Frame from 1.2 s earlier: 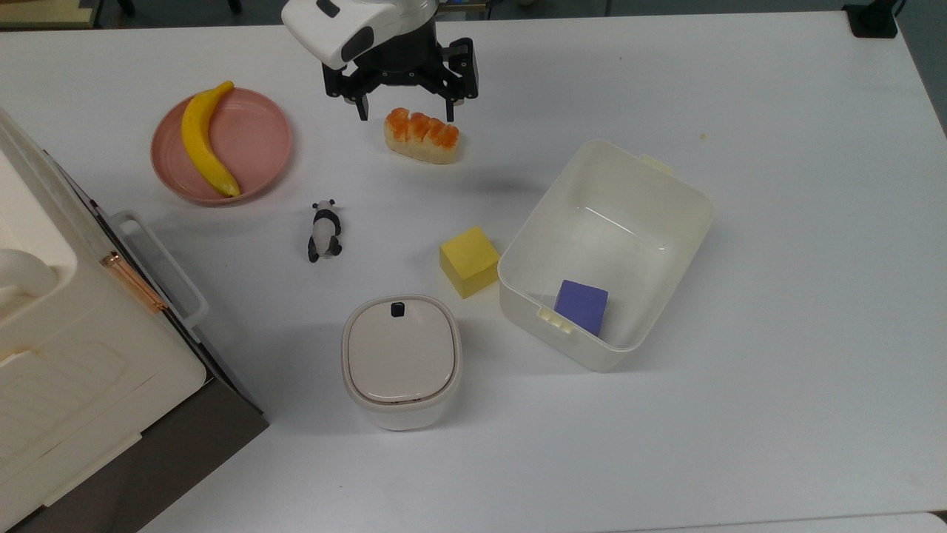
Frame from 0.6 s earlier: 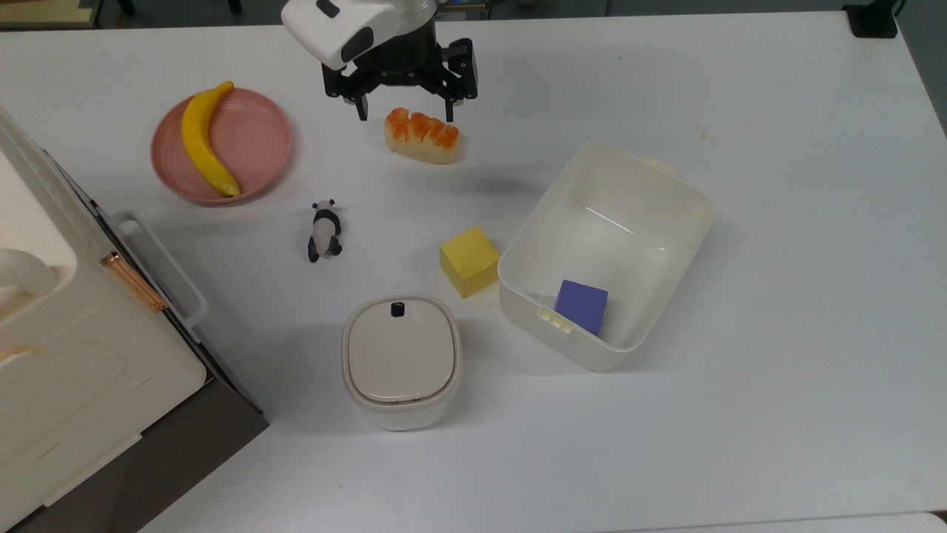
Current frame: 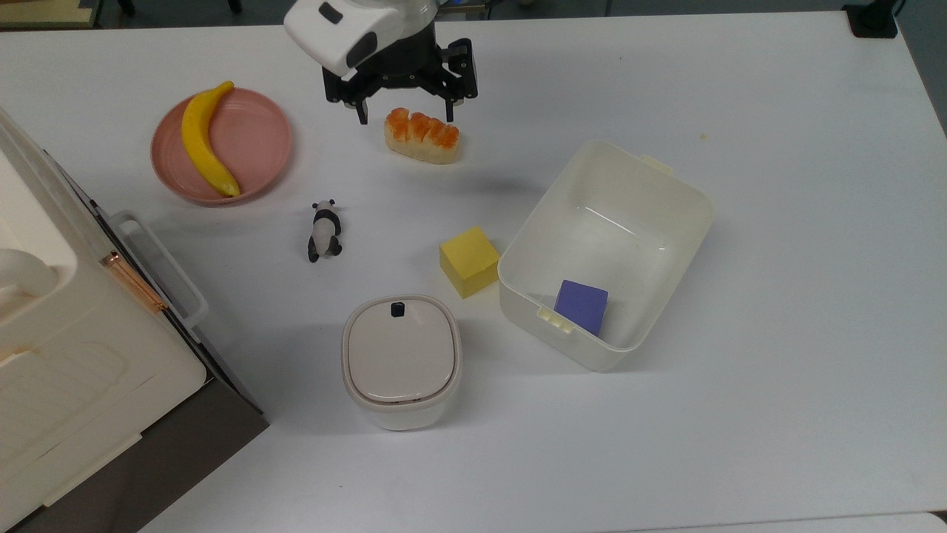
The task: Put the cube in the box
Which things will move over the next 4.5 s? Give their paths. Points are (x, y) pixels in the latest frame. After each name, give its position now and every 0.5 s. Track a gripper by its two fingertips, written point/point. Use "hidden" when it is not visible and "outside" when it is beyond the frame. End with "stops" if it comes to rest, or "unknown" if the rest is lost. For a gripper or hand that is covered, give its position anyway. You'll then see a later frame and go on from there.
yellow cube: (471, 262) (471, 262) (471, 262) (471, 262) (462, 253) (457, 229) (505, 212) (576, 219) (597, 244) (584, 237)
gripper: (369, 118)/(447, 116) (380, 168)/(449, 143) (417, 231)/(476, 200) (445, 258)/(498, 225) (449, 265)/(491, 240) (412, 224)/(455, 199) (469, 212)/(515, 183) (556, 211)/(606, 178) (551, 219)/(619, 186) (441, 165)/(515, 165)

